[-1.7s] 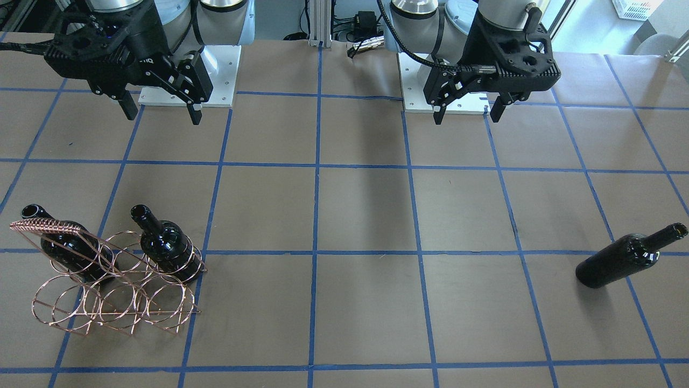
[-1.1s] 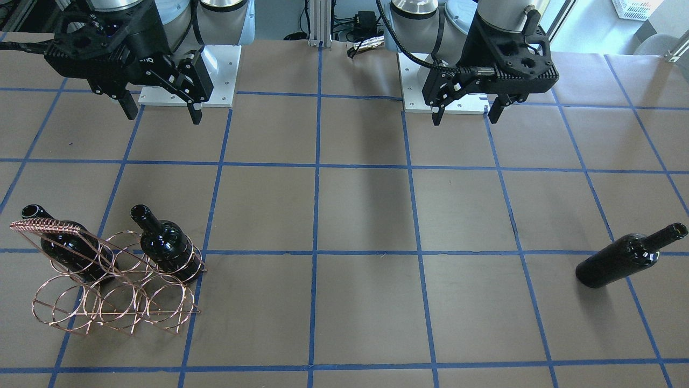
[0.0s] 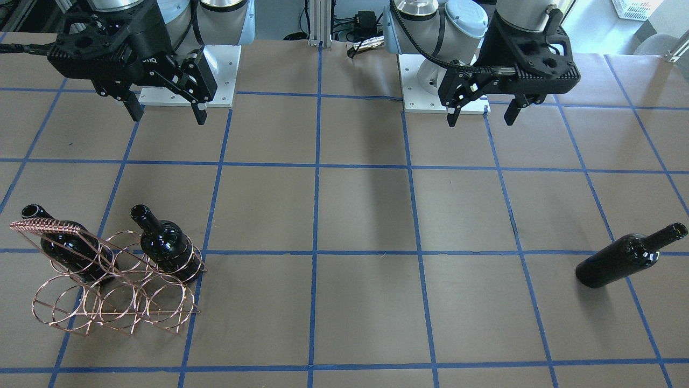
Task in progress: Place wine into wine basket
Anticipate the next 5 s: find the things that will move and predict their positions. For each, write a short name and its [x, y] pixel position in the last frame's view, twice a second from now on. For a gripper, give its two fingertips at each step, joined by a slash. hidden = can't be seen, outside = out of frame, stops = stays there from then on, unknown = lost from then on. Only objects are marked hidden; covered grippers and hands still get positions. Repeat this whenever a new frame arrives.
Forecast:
robot's left gripper: [509, 123]/[457, 124] [615, 131]/[563, 133] [680, 147]/[632, 146] outside/[656, 184] outside/[653, 221] [675, 240]/[636, 237] [671, 248]/[633, 244] [672, 243]/[636, 240] [670, 243]/[638, 240] [667, 242]/[641, 240] [660, 241]/[645, 240]

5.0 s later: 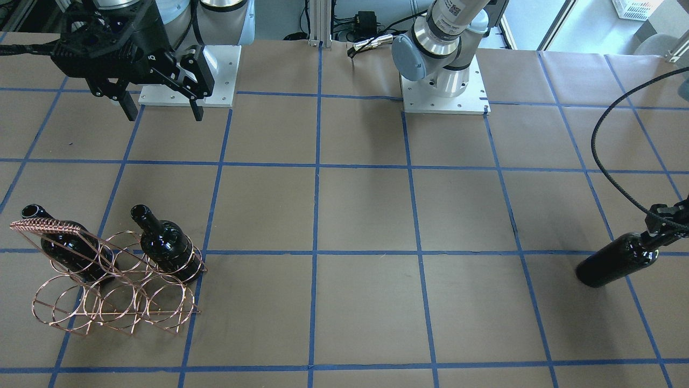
dark wine bottle: [623, 258] [592, 258] [545, 253] [464, 234] [410, 215] [403, 198] [395, 181] [391, 172] [391, 170] [391, 167] [391, 163]
robot's left gripper: [660, 241]/[645, 240] [651, 234]/[634, 233] [582, 234]/[564, 234] [476, 220]/[458, 221] [429, 185]/[412, 186] [418, 162]/[403, 163] [407, 152]/[392, 153] [407, 152]/[393, 153] [404, 152]/[389, 152] [402, 150]/[387, 151] [410, 142]/[383, 144]

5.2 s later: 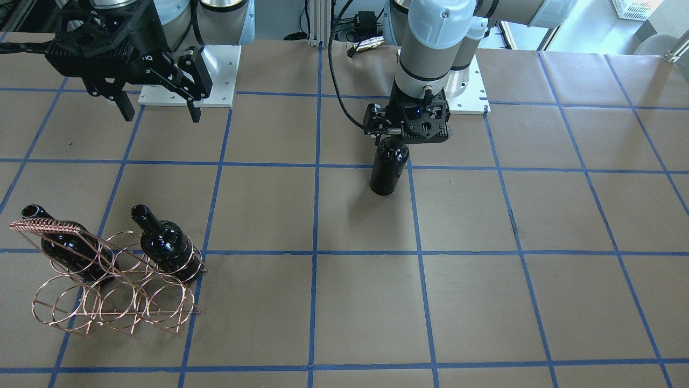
dark wine bottle: [391, 163] [391, 163] [391, 163] [391, 163] [391, 163] [391, 163] [391, 163] [391, 163] [383, 161] [302, 161] [215, 161]
robot's left gripper: [417, 140]/[380, 142] [439, 126]/[393, 129] [509, 134]/[458, 135] [594, 141]/[542, 140] [620, 146]/[568, 142] [619, 149]/[567, 144] [618, 150]/[567, 145] [618, 150]/[567, 146] [618, 151]/[566, 146] [615, 151]/[564, 147] [610, 152]/[559, 147]
robot's right gripper: [198, 119]/[137, 118] [201, 120]/[141, 117] [251, 132]/[195, 127] [346, 113]/[295, 110] [414, 110]/[368, 106] [422, 119]/[381, 114] [415, 130]/[379, 125] [403, 133]/[387, 131] [397, 130]/[382, 128] [301, 125]/[283, 123] [196, 131]/[175, 129]

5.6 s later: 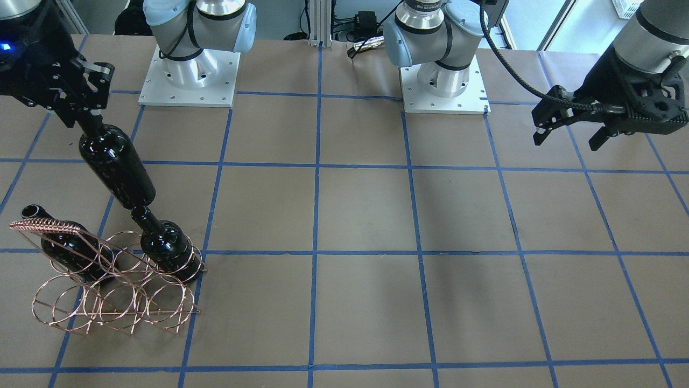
dark wine bottle: [114, 162] [108, 183] [101, 204] [95, 225] [101, 233] [107, 241] [113, 247] stops
robot's left gripper: [588, 146]/[537, 142] [555, 136]/[503, 134] [506, 126]/[454, 126] [493, 124]/[441, 123] stops
robot's right gripper: [100, 123]/[77, 123] [70, 160]/[46, 160] [60, 190]/[36, 191] [68, 193]/[45, 194] [76, 200]/[54, 201] [88, 210]/[67, 211] [95, 226]/[75, 228] [98, 232]/[78, 233] [96, 227]/[52, 229] [90, 142]/[23, 139] [144, 95]/[80, 89]

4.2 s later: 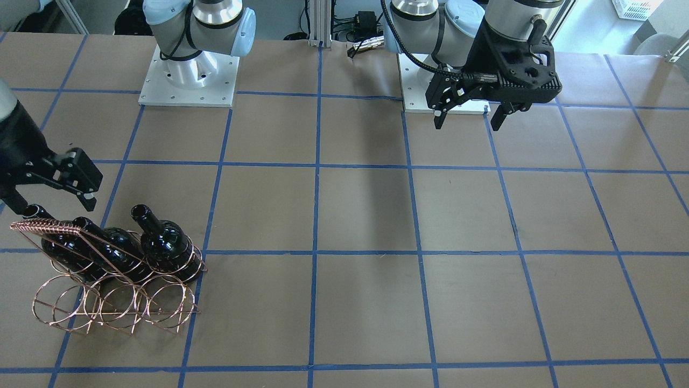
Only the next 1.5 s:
robot's right gripper: [92, 204]/[30, 207] [103, 112]/[36, 108] [156, 94]/[95, 88] [160, 104]/[99, 99]

